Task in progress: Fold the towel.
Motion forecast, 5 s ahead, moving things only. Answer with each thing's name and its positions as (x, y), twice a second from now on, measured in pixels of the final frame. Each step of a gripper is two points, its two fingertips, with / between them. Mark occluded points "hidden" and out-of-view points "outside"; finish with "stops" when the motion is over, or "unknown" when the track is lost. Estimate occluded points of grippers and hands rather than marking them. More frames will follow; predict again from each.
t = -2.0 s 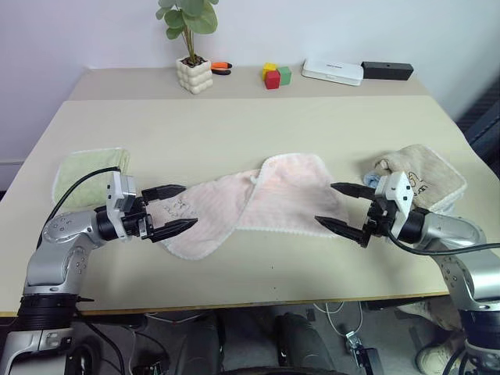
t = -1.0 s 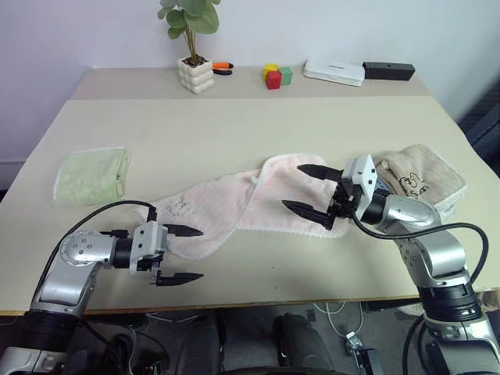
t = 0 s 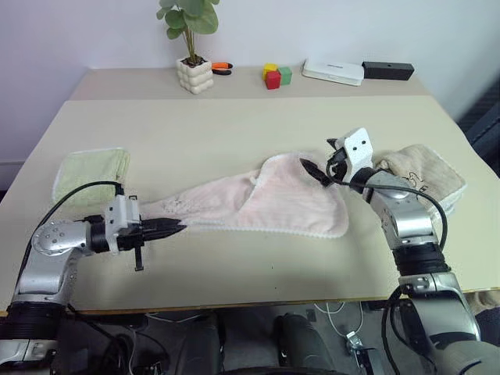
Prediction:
pink towel: (256, 199) (255, 200) (253, 199) (252, 198) (236, 168) (223, 98) (225, 179) (237, 194) (237, 194) (235, 200) (231, 216)
left gripper: (182, 221)/(187, 227) (176, 214)/(181, 220) (174, 204)/(179, 209) (172, 194)/(177, 198) (146, 122)/(152, 126) (110, 48)/(117, 52) (127, 161)/(134, 166) (134, 195)/(141, 200) (137, 194)/(143, 198) (132, 211)/(138, 216) (114, 232)/(120, 238)
right gripper: (327, 140)/(299, 159) (321, 133)/(297, 147) (316, 144)/(302, 153) (311, 155)/(306, 159) (312, 115)/(308, 117) (337, 45)/(331, 47) (323, 159)/(315, 165) (309, 200)/(302, 224) (318, 204)/(316, 227) (328, 222)/(325, 228) (339, 234)/(336, 240)

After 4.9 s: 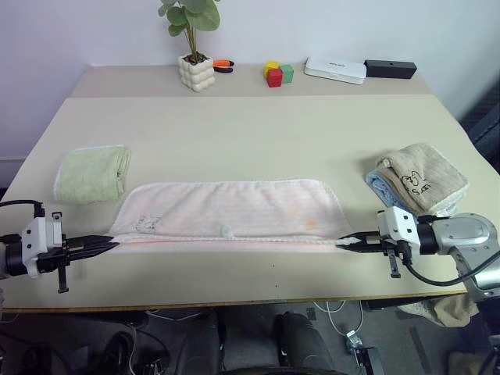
pink towel: (230, 217) (232, 210) (233, 205) stops
left gripper: (114, 237)/(120, 243) (114, 212)/(120, 218) (127, 184)/(133, 189) (134, 181)/(139, 185) (138, 187)/(145, 193) (135, 165)/(152, 186) (145, 145)/(149, 147) (195, 168)/(199, 168) (146, 177)/(150, 177) (157, 170)/(165, 181) (167, 163)/(180, 186)
right gripper: (338, 239)/(335, 245) (343, 212)/(338, 219) (332, 183)/(328, 188) (330, 179)/(325, 184) (328, 181)/(322, 193) (330, 167)/(320, 192) (320, 144)/(314, 153) (291, 173)/(286, 174) (325, 175)/(320, 177) (336, 191)/(332, 186) (346, 206)/(343, 195)

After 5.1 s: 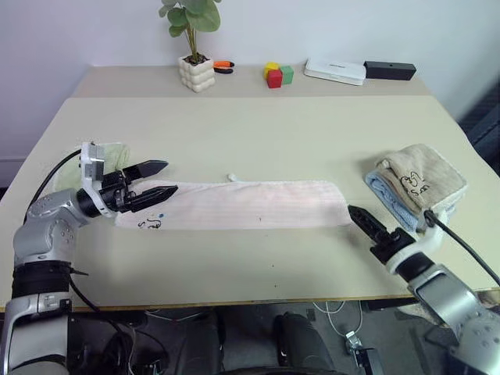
pink towel: (234, 205) (234, 205) (233, 205) (231, 205) (229, 205) (226, 204) (223, 205) (219, 206) stops
left gripper: (169, 162)/(178, 187) (176, 173)/(180, 198) (169, 177)/(177, 202) (165, 181)/(174, 206) (161, 186)/(170, 212) (157, 190)/(166, 218) (154, 192)/(166, 220) (154, 192)/(166, 220) (155, 189)/(167, 217) (160, 183)/(172, 211) (161, 184)/(174, 209)
right gripper: (351, 216)/(348, 205) (343, 225)/(334, 208) (336, 215)/(332, 205) (320, 209)/(317, 203) (296, 209)/(293, 205) (273, 209)/(269, 206) (259, 212)/(253, 212) (245, 213)/(235, 220) (246, 202)/(233, 220) (261, 170)/(241, 190) (259, 165)/(238, 189)

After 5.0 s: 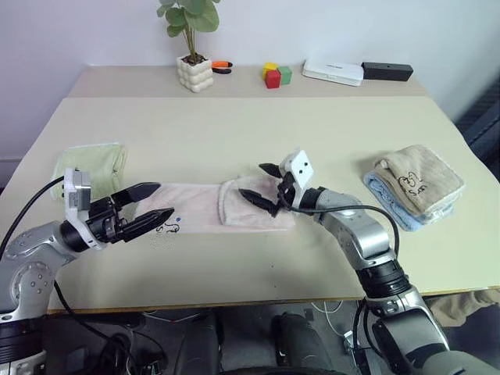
pink towel: (218, 206) (218, 206) (218, 206) (218, 206) (218, 206) (219, 207) (222, 207) (232, 204) (245, 202) (253, 204) (255, 205)
left gripper: (161, 184)/(174, 209) (162, 191)/(176, 215) (154, 203)/(165, 213) (149, 242)/(155, 240) (141, 233)/(144, 215) (145, 230)/(146, 220) (156, 220)/(157, 215) (187, 210)/(188, 206) (224, 197)/(227, 194) (272, 205)/(275, 203) (284, 204)/(291, 204)
right gripper: (259, 165)/(238, 189) (255, 179)/(239, 207) (259, 168)/(243, 196) (271, 163)/(260, 198) (273, 163)/(261, 198) (273, 162)/(260, 197) (277, 164)/(265, 199) (291, 167)/(280, 203) (305, 172)/(296, 207) (331, 180)/(318, 214) (338, 177)/(323, 210)

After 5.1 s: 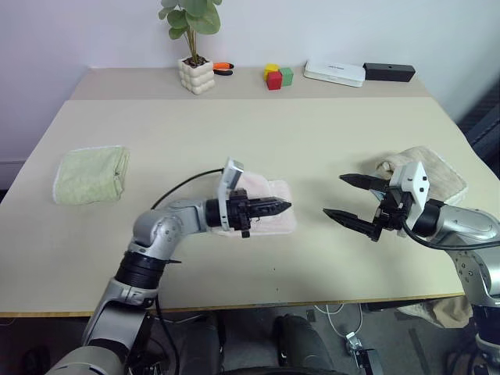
left gripper: (285, 203)/(292, 204) (251, 188)/(258, 188) (219, 180)/(226, 179) (214, 179)/(222, 178) (222, 170)/(228, 169) (235, 170)/(240, 169) (241, 180)/(246, 179) (230, 183)/(235, 182) (227, 166)/(250, 171) (209, 165)/(227, 179) (200, 198)/(207, 192)
right gripper: (339, 177)/(323, 209) (316, 175)/(304, 210) (288, 176)/(282, 215) (281, 182)/(281, 220) (271, 168)/(267, 186) (263, 168)/(259, 170) (274, 182)/(269, 185) (287, 184)/(283, 187) (309, 163)/(280, 166) (309, 162)/(287, 167) (294, 155)/(274, 179)

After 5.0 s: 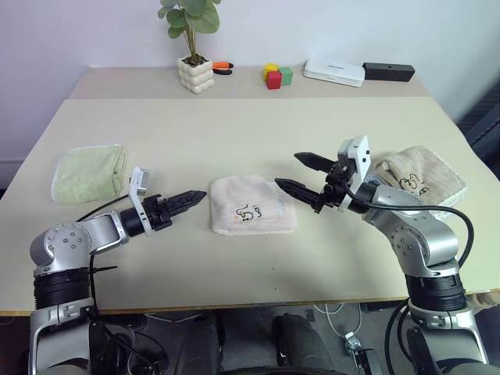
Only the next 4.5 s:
pink towel: (252, 206) (256, 206) (260, 205) (272, 206) (267, 202) (231, 186) (189, 165) (144, 131) (92, 107) (74, 123)
left gripper: (200, 198)/(207, 192) (216, 208)/(223, 197) (233, 213)/(239, 195) (245, 212)/(249, 204) (237, 206)/(242, 200) (201, 194)/(204, 188) (164, 172)/(165, 165) (130, 128)/(130, 120) (81, 100)/(81, 91) (57, 124)/(56, 114)
right gripper: (294, 155)/(274, 179) (297, 160)/(281, 190) (302, 168)/(290, 205) (303, 167)/(290, 203) (303, 169)/(290, 204) (299, 172)/(287, 209) (294, 173)/(284, 212) stops

